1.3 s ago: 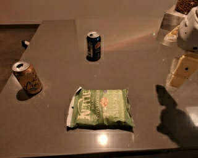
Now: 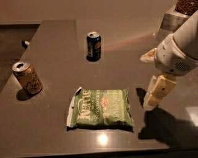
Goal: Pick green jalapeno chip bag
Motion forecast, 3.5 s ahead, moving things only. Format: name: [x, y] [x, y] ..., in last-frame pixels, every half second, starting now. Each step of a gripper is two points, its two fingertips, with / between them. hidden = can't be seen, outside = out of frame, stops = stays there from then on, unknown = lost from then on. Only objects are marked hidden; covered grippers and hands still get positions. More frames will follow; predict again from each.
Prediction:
green jalapeno chip bag: [100, 109] [100, 109] [100, 109] [100, 107] [100, 104] [105, 90] [110, 72] [114, 59]
robot gripper: [141, 59]/[148, 108] [129, 67]/[137, 116] [117, 75]/[127, 123] [109, 82]/[119, 126] [109, 89]/[114, 117] [117, 77]/[119, 99] [125, 60]/[124, 80] [131, 46]/[129, 68]

